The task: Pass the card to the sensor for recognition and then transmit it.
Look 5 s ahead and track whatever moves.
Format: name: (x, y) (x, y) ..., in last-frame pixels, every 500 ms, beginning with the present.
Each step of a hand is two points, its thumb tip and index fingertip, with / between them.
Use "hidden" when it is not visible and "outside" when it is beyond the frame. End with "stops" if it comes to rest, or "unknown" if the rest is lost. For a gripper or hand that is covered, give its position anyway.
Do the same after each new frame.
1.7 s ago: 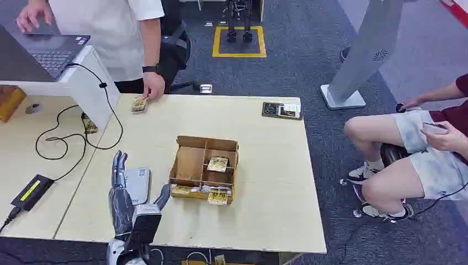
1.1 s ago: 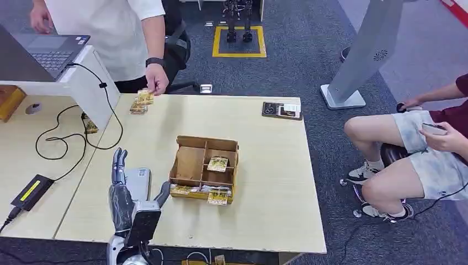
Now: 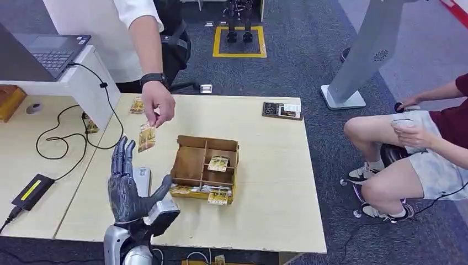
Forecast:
yellow printed card: (147, 138) (142, 144) (138, 147) (136, 149) (138, 151) (135, 154) (124, 161) (118, 167) (131, 172) (145, 176) (148, 171)
stack of yellow cards: (138, 105) (137, 105) (137, 105) (137, 105) (137, 105) (137, 105) hidden hidden hidden (150, 111) (149, 110)
white handheld controller: (406, 130) (403, 125) (401, 120) (401, 120) (395, 129) (387, 140) (381, 145) (376, 149) (376, 149) (376, 149) (377, 133)
robot hand: (169, 176)/(133, 141) (152, 167)/(122, 135) (136, 159)/(121, 139) (129, 155)/(131, 150) (130, 155)/(132, 150) (127, 158)/(128, 152) (118, 164)/(118, 158) (113, 169)/(113, 163) (128, 174)/(129, 168) (143, 179)/(145, 173) (146, 174)/(147, 168)
standing person's right hand (image side, with watch): (152, 124)/(156, 127) (149, 130)/(152, 134) (146, 136)/(149, 140) (147, 140)/(149, 144) (142, 131)/(146, 138) (130, 112)/(138, 121) (129, 106)/(136, 112) (129, 101)/(135, 106) (132, 104)/(139, 111) (135, 106)/(143, 116) (138, 112)/(146, 121)
seated person's hand with white controller: (404, 124)/(393, 128) (402, 120)/(391, 123) (401, 116)/(390, 118) (400, 116)/(389, 119) (395, 124)/(384, 130) (387, 136)/(377, 142) (381, 141)/(372, 148) (376, 146)/(368, 152) (376, 146)/(368, 152) (376, 146)/(368, 152) (378, 129)/(369, 136)

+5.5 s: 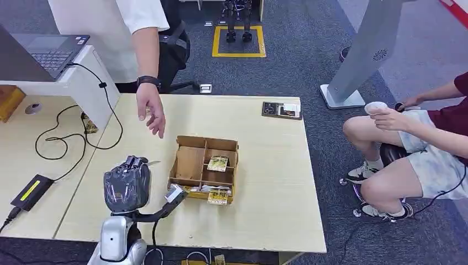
yellow printed card: (148, 164) (148, 139) (137, 124) (126, 109) (118, 98) (121, 102) (124, 106) stops
white handheld controller: (379, 113) (376, 98) (389, 103) (402, 108) (414, 112) (421, 112) (429, 112) (430, 113) (428, 116) (424, 116) (419, 115)
robot hand: (145, 166)/(146, 160) (142, 142)/(143, 136) (147, 142)/(140, 125) (153, 142)/(137, 114) (158, 144)/(135, 107) (161, 151)/(140, 115) (165, 159)/(144, 123) (173, 172)/(159, 135) (185, 187)/(181, 150) (188, 193)/(190, 156) (184, 193)/(190, 157)
standing person's right hand (image side, with watch): (141, 119)/(148, 126) (152, 135)/(152, 142) (141, 118)/(141, 124) (129, 101)/(130, 107) (120, 88)/(121, 93) (121, 91)/(125, 96) (121, 93)/(128, 99) (119, 90)/(127, 95) (116, 83)/(122, 87) (113, 77)/(119, 81) (110, 73)/(116, 76)
seated person's hand with white controller: (380, 108)/(370, 115) (377, 94)/(367, 101) (390, 100)/(379, 106) (403, 105)/(391, 111) (414, 110)/(402, 115) (420, 109)/(409, 113) (426, 108)/(417, 111) (426, 109)/(418, 111) (424, 111)/(416, 113) (420, 111)/(412, 114) (416, 110)/(406, 114)
seated person's hand with black controller: (399, 105)/(400, 110) (401, 103)/(402, 108) (404, 102)/(405, 108) (408, 101)/(407, 107) (409, 101)/(409, 106) (406, 102)/(406, 108) (402, 104)/(403, 109) stops

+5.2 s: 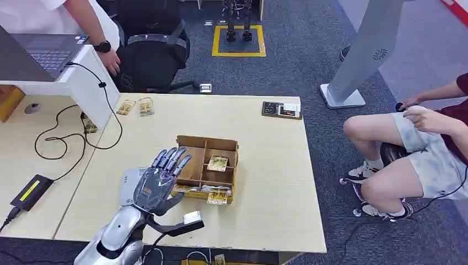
white handheld controller: (418, 115) (420, 116) (422, 118) (426, 120) (434, 119) (428, 112) (419, 109) (411, 109) stops
robot hand: (182, 193)/(190, 157) (173, 189)/(184, 157) (163, 185)/(178, 157) (154, 189)/(171, 161) (148, 202)/(167, 170) (158, 214)/(175, 177) (176, 205)/(192, 167) (187, 201)/(203, 162) (189, 199)/(202, 165) (189, 192)/(198, 176) (194, 192)/(202, 177)
standing person's right hand (image side, with watch): (109, 71)/(115, 75) (109, 71)/(115, 74) (109, 71)/(115, 74) (109, 71)/(115, 75) (108, 71)/(113, 75) (115, 69)/(121, 72) (129, 76)/(134, 76) (137, 83)/(141, 83) (134, 80)/(134, 84) (129, 69)/(131, 73) (127, 70)/(129, 74)
seated person's hand with white controller: (414, 110)/(404, 114) (417, 112)/(407, 117) (419, 114)/(410, 119) (424, 115)/(415, 122) (431, 114)/(422, 119) (426, 106)/(416, 110) (417, 104)/(407, 108) (409, 104)/(399, 108) stops

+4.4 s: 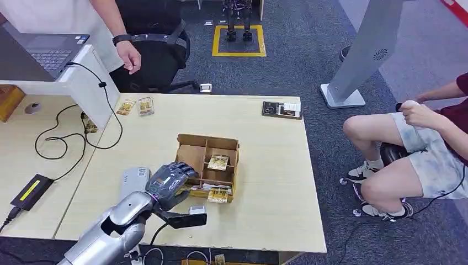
yellow printed card: (184, 188) hidden hidden hidden hidden hidden hidden hidden hidden (174, 193) (174, 194)
divided cardboard box: (205, 168) (203, 171) (201, 174) (200, 177) stops
white handheld controller: (412, 110) (412, 109) (412, 108) (411, 108) (406, 110) (402, 114) (400, 118) (402, 121) (412, 120) (422, 120) (426, 120)
robot hand: (189, 192)/(197, 176) (193, 192)/(201, 176) (197, 193)/(205, 177) (200, 194)/(208, 176) (199, 198)/(211, 169) (196, 197)/(209, 163) (191, 192)/(203, 157) (185, 191)/(197, 155) (178, 193)/(190, 158) (172, 196)/(184, 161) (169, 197)/(179, 171)
standing person's right hand (image side, with watch): (129, 69)/(131, 73) (127, 70)/(129, 74) (125, 71)/(128, 75) (124, 72)/(127, 77) (126, 75)/(129, 79) (130, 80)/(133, 84) (137, 86)/(138, 90) stops
seated person's hand with white controller: (410, 105)/(401, 109) (410, 104)/(400, 108) (409, 103)/(400, 106) (408, 102)/(398, 105) (404, 105)/(394, 109) (401, 109)/(391, 112) (398, 113)/(388, 117) (400, 115)/(391, 119) (410, 115)/(401, 120) (420, 114)/(411, 120) (423, 114)/(415, 120)

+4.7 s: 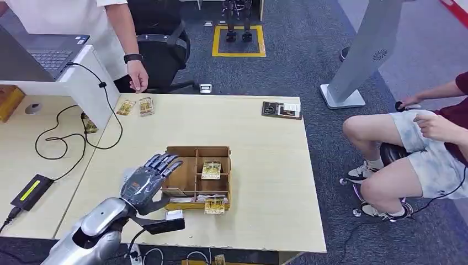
yellow printed card: (174, 193) (173, 194) (173, 196) (178, 195) (186, 162) (173, 130) (174, 108) (166, 100) (160, 95) hidden (127, 106)
white handheld controller: (426, 120) (426, 120) (426, 119) (431, 102) (423, 87) (391, 79) (378, 77) (381, 73) (389, 80) (398, 110) (404, 137)
robot hand: (169, 197)/(181, 163) (169, 198)/(177, 177) (169, 198)/(173, 192) (172, 195)/(176, 188) (174, 165)/(178, 159) (169, 132)/(173, 127) (166, 112)/(168, 106) (169, 110)/(163, 93) (179, 116)/(158, 78) (162, 119)/(133, 79) (132, 125)/(94, 86)
standing person's right hand (image side, with watch): (137, 89)/(139, 92) (137, 89)/(139, 92) (137, 89)/(139, 92) (137, 89)/(139, 92) (142, 88)/(142, 92) (152, 82)/(161, 101) (173, 94)/(180, 108) (173, 97)/(171, 104) (156, 91)/(158, 98) (127, 94)/(133, 98) (124, 100)/(135, 103)
seated person's hand with white controller: (423, 114)/(415, 120) (423, 114)/(415, 120) (423, 114)/(415, 120) (430, 95)/(419, 97) (422, 83)/(411, 85) (391, 73)/(381, 76) (377, 71)/(367, 75) (380, 66)/(369, 69) (388, 74)/(377, 76) (398, 105)/(386, 111) (404, 125)/(390, 138)

